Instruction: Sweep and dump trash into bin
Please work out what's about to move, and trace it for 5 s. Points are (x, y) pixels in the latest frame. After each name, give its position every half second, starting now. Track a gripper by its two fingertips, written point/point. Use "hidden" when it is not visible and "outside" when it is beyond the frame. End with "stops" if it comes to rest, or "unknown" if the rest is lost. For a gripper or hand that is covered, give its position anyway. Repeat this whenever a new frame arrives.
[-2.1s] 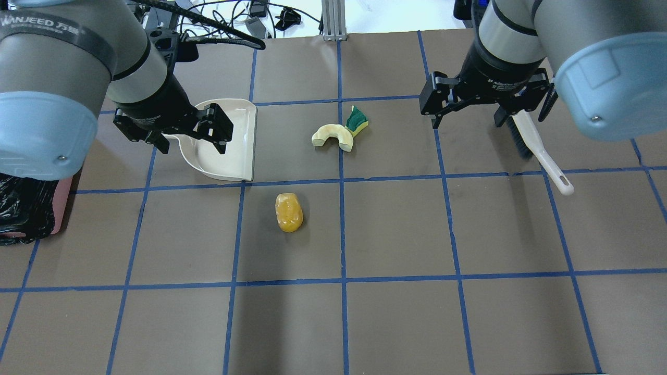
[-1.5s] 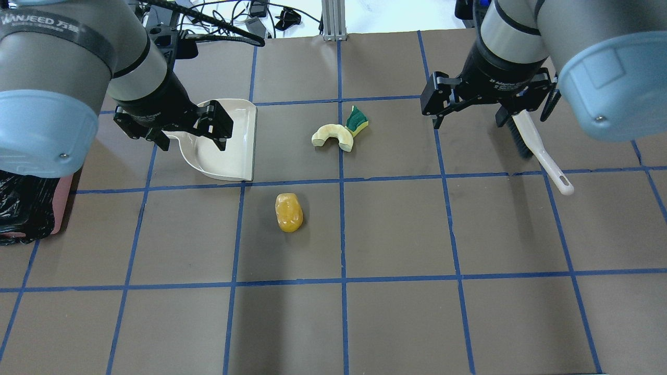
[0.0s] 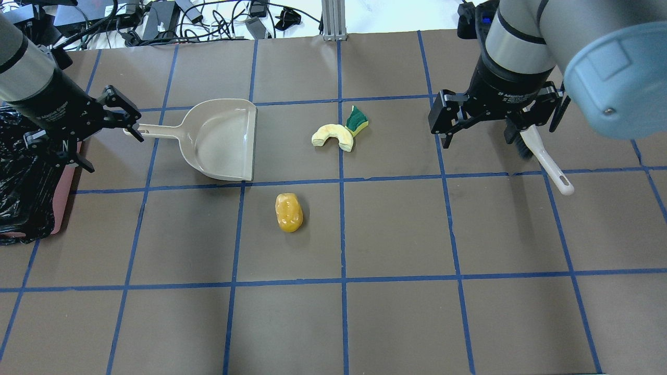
beige dustpan: (207, 139) (207, 139) (207, 139) (207, 139) (207, 139) (207, 139) (207, 139) (207, 139) (208, 136) (211, 124) (214, 112)
robot's left gripper: (96, 169)/(141, 141) (92, 168)/(126, 133) (107, 153)/(121, 118) (112, 128)/(116, 98) (132, 122)/(135, 95) (136, 129)/(142, 104) (138, 146)/(147, 121) (136, 146)/(144, 123) (142, 138)/(145, 128) (143, 133)/(146, 122) (138, 114)/(140, 103)
robot's right gripper: (446, 143)/(503, 140) (446, 146)/(503, 141) (473, 135)/(528, 132) (511, 126)/(561, 121) (541, 144)/(584, 133) (545, 162)/(584, 149) (546, 172)/(583, 160) (540, 177)/(574, 167) (538, 180)/(566, 172) stops

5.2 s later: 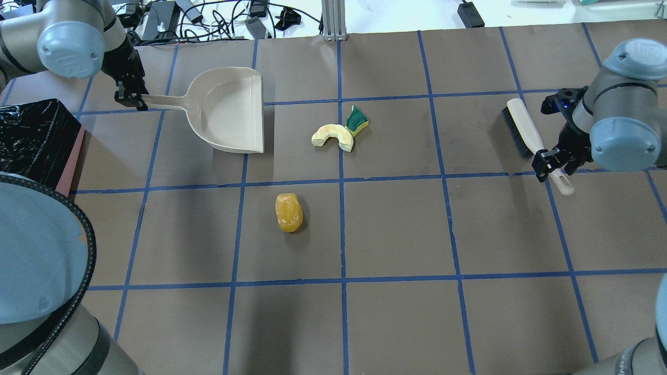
beige dustpan: (215, 108) (237, 120) (255, 129) (265, 135) (271, 133) (278, 130) (284, 129) (290, 127) (299, 127) (312, 129) (309, 123)
white hand brush with dark bristles: (535, 144) (536, 143) (528, 138) (501, 125) (463, 122) (412, 126) (368, 131) (339, 139) (320, 146) (318, 144) (332, 141)
pale curved croissant: (332, 135) (332, 135) (332, 135) (332, 135) (333, 135) (338, 134) (332, 133) (313, 135) (295, 138) hidden (302, 139)
green and yellow sponge: (357, 121) (357, 121) (357, 121) (357, 121) (358, 121) (362, 120) (350, 118) hidden hidden hidden (320, 126)
robot's left gripper: (145, 111)/(147, 100) (178, 119)/(179, 109) (189, 125)/(190, 114) (199, 131)/(201, 121) (205, 130)/(207, 120) (212, 128)/(213, 118) (220, 127)/(221, 117) (223, 126)/(224, 116) (235, 126)/(236, 116) (252, 130)/(254, 120) (249, 126)/(251, 115)
robot's right gripper: (540, 179)/(566, 173) (542, 181)/(562, 176) (550, 177)/(560, 174) (518, 162)/(529, 159) (467, 155)/(478, 154) (411, 161)/(422, 161) (365, 164)/(376, 165) (328, 180)/(338, 181) (310, 183)/(321, 185) (310, 182)/(321, 183) (328, 181)/(340, 182)

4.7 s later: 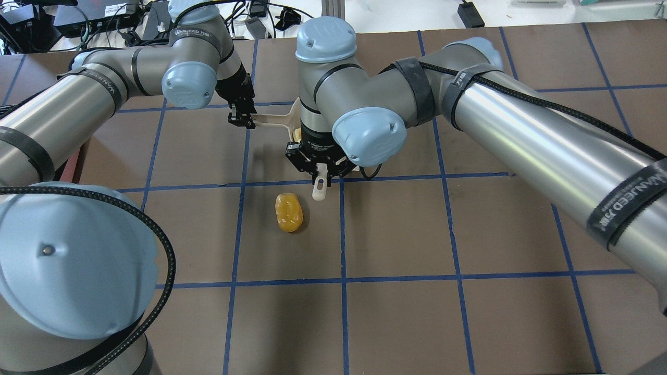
beige dustpan: (312, 126) (303, 121) (279, 115) (243, 127) (223, 166) (218, 184) (222, 195) (236, 195) (250, 195) (261, 194) (260, 184)
white hand brush with dark bristles: (323, 144) (339, 141) (345, 152) (350, 189) (341, 226) (326, 241) (310, 247) (295, 244) (280, 240) (277, 238) (297, 229)
pale curved croissant: (303, 139) (297, 138) (269, 136) (232, 146) (210, 185) (206, 203) (204, 214) hidden hidden hidden hidden
green and yellow sponge: hidden (316, 125) (291, 118) (256, 130) (235, 169) (229, 187) (226, 198) hidden hidden hidden hidden
robot's left gripper: (252, 129)/(254, 118) (244, 124)/(246, 113) (209, 115)/(212, 105) (167, 121)/(171, 110) (146, 160)/(151, 149) (137, 181)/(142, 169) (146, 196)/(150, 184) (162, 196)/(165, 184) (180, 197)/(182, 185) (190, 195)/(194, 183) (193, 184)/(197, 173)
robot's right gripper: (316, 182)/(328, 184) (336, 180)/(348, 181) (342, 192)/(354, 194) (350, 229)/(363, 230) (336, 263)/(349, 264) (318, 280)/(331, 281) (310, 285)/(322, 287) (296, 285)/(308, 287) (268, 274)/(280, 277) (265, 268)/(277, 270) (291, 264)/(304, 266)

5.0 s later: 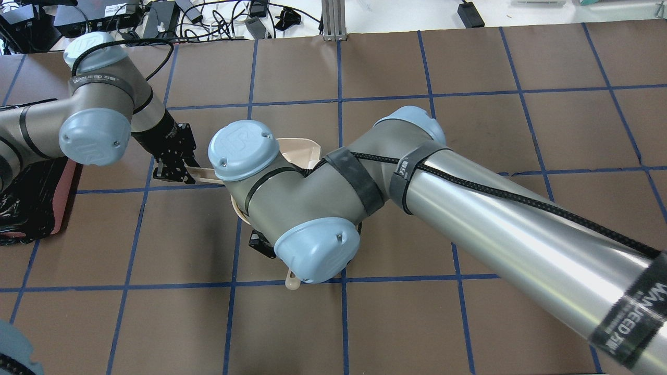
beige dustpan: (260, 183) (258, 168) (221, 142) (159, 127) (87, 113) (46, 121) (15, 130) (1, 126) hidden hidden hidden
white hand brush with dark bristles: (298, 228) (349, 180) (437, 128) (502, 114) (534, 115) (535, 122) (532, 129) (530, 131) (529, 129) stops
pale curved croissant: hidden (245, 189) (209, 167) (145, 152) (73, 141) hidden hidden hidden hidden hidden hidden
green and yellow sponge: hidden (258, 165) (221, 141) (158, 126) (87, 111) hidden hidden hidden hidden hidden hidden
yellow-orange potato: hidden (273, 168) (238, 144) (174, 128) (102, 116) hidden hidden hidden hidden hidden hidden
robot's left gripper: (193, 184)/(197, 172) (189, 173)/(193, 161) (146, 148)/(151, 136) (83, 137)/(89, 125) (5, 127)/(12, 115) outside outside outside outside outside outside
robot's right gripper: (293, 264)/(306, 265) (345, 224)/(358, 224) (440, 167)/(454, 166) (512, 151)/(525, 148) (543, 151)/(555, 149) (544, 155)/(556, 155) (535, 163)/(546, 163) (535, 166)/(546, 166) (535, 164)/(546, 164) stops

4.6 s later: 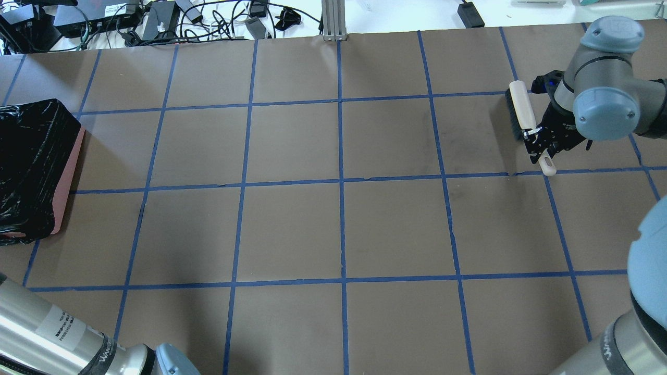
beige dustpan: hidden hidden hidden (2, 89) (27, 85) (83, 93) (145, 108) (181, 119) (206, 128) (213, 133) (217, 132)
robot's left gripper: outside outside outside outside outside outside/(3, 68) (69, 107)/(73, 97) (116, 112)/(120, 103) (136, 119)/(141, 110) (145, 125)/(150, 117) (149, 129)/(152, 120)
robot's right gripper: (533, 161)/(545, 160) (531, 160)/(548, 159) (525, 153)/(562, 151) (532, 141)/(574, 138) (537, 126)/(584, 122) (512, 102)/(563, 97) (482, 98)/(533, 95) (460, 103)/(510, 100) (463, 105)/(515, 101) stops

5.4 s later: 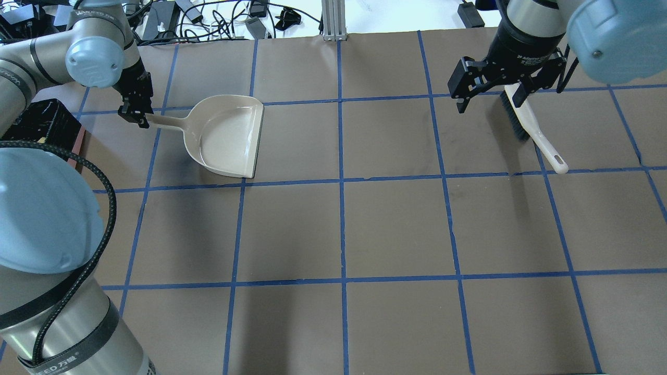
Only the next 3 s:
robot's left gripper: (146, 128)/(149, 119) (143, 132)/(150, 117) (127, 119)/(137, 93) (110, 92)/(126, 59) (94, 61)/(129, 32) (116, 50)/(165, 35) (149, 101)/(202, 95)
robot's right gripper: (460, 109)/(512, 105) (436, 115)/(489, 112) stops

